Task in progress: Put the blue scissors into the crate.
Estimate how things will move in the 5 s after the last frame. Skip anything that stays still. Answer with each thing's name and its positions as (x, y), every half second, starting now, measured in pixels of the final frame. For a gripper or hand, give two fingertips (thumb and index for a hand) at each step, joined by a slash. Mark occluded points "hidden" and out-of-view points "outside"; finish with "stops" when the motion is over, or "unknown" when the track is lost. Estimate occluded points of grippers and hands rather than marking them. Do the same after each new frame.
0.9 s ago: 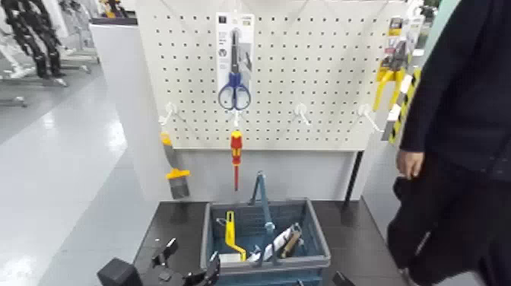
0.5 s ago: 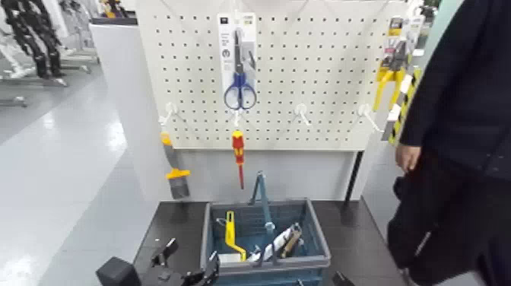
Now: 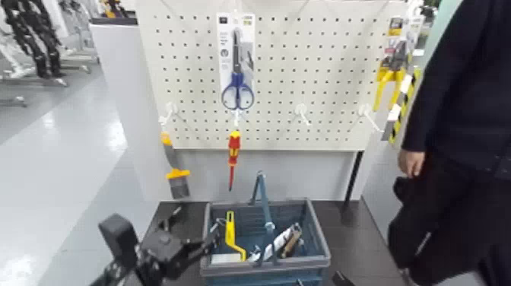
blue scissors in white packaging: (236, 62) (236, 62) (235, 62) (236, 62) (236, 62) (237, 62) (236, 61) (237, 60) (236, 57) (240, 45) (251, 55)
robot's left gripper: (183, 214)/(218, 230) (187, 173)/(217, 190) (189, 140)/(217, 157) (194, 112)/(220, 130) (200, 87)/(225, 106) (207, 69)/(230, 87) (219, 59)/(239, 77) (234, 59)/(243, 67) (239, 61)/(240, 61) (245, 47)/(245, 48) (259, 54)/(260, 55)
robot's right gripper: outside/(335, 277) outside/(334, 276) (294, 284)/(332, 275) (291, 284)/(330, 273) (289, 284)/(327, 272) stops

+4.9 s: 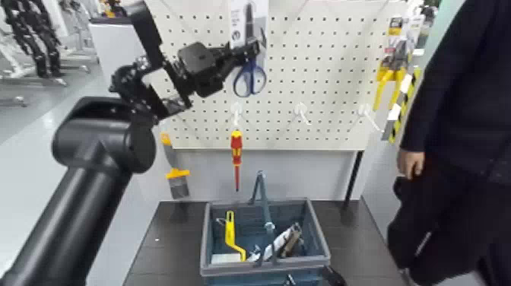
blue scissors in white packaging: (249, 44) (259, 97) (253, 128) (247, 158) (240, 183) (233, 204) (232, 228) (244, 243) stops
hand on the left: (418, 174)/(409, 179) (418, 173)/(410, 178) (418, 172)/(410, 178) (418, 172)/(410, 177) (419, 172)/(411, 177) (419, 172)/(411, 177) (419, 171)/(411, 177) (416, 170)/(408, 175) (399, 163)/(392, 167) outside outside
hand on the right: outside outside outside outside outside outside outside outside (489, 215)/(481, 221) (410, 222)/(404, 230) (312, 231)/(308, 242)
robot's left gripper: (255, 45)/(256, 45) (265, 99)/(266, 100) (259, 137)/(260, 138) (254, 162)/(254, 163) (245, 183)/(246, 184) (236, 205)/(237, 205) (232, 213)/(235, 215) (222, 210)/(237, 223) (213, 208)/(235, 227) (192, 208)/(222, 227) (178, 229)/(212, 245)

